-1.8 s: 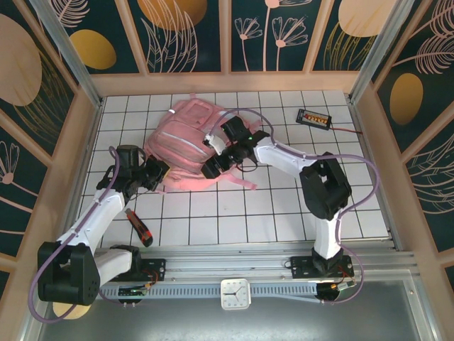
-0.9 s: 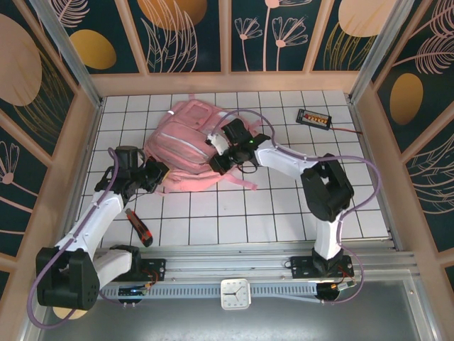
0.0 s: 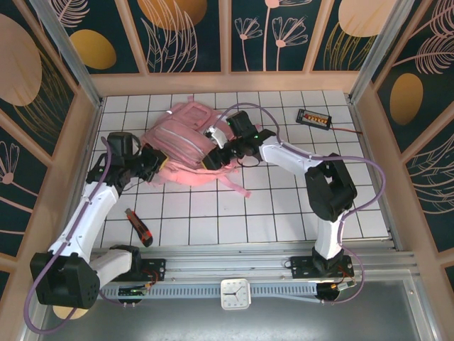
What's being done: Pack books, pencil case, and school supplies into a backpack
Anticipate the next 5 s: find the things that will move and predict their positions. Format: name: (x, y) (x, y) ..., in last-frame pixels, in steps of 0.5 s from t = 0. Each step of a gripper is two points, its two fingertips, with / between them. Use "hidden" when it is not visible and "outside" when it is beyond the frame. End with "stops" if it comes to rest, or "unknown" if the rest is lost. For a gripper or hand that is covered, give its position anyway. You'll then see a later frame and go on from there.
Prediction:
pink backpack: (192, 143) (194, 150) (196, 155) stops
robot's left gripper: (166, 157)/(166, 157) (161, 173)/(169, 160) (174, 174)/(184, 155) (180, 172)/(188, 155) (180, 177)/(189, 162) (186, 169)/(186, 169) (185, 156)/(186, 156) stops
robot's right gripper: (202, 164)/(206, 157) (204, 174)/(209, 171) (206, 168)/(212, 167) (209, 166)/(215, 164) (210, 167)/(216, 165) (210, 162)/(223, 156) (208, 165)/(215, 155) (205, 177)/(211, 166) (201, 176)/(207, 167) (201, 173)/(207, 162) (199, 170)/(201, 167)

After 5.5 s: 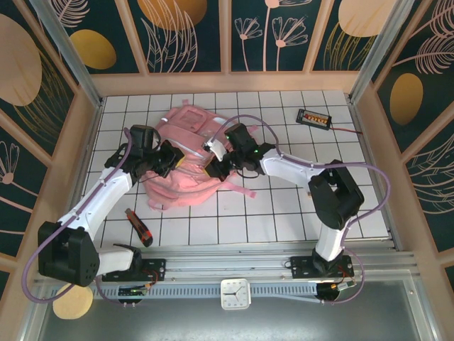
robot's left gripper: (183, 157)/(184, 156) (183, 159)/(183, 159) (181, 161)/(188, 153) (159, 143)/(177, 130) (115, 168)/(139, 155) (107, 177)/(132, 162) (103, 179)/(126, 164) (111, 169)/(134, 158) (118, 159)/(143, 152) stops
robot's right gripper: (205, 169)/(205, 169) (219, 166)/(219, 165) (224, 160)/(232, 151) (246, 123)/(269, 112) (298, 135)/(325, 134) (302, 153)/(326, 155) (302, 147)/(326, 148) (303, 147)/(326, 148) (302, 148)/(325, 148) (301, 152)/(325, 152) (303, 158)/(327, 158)

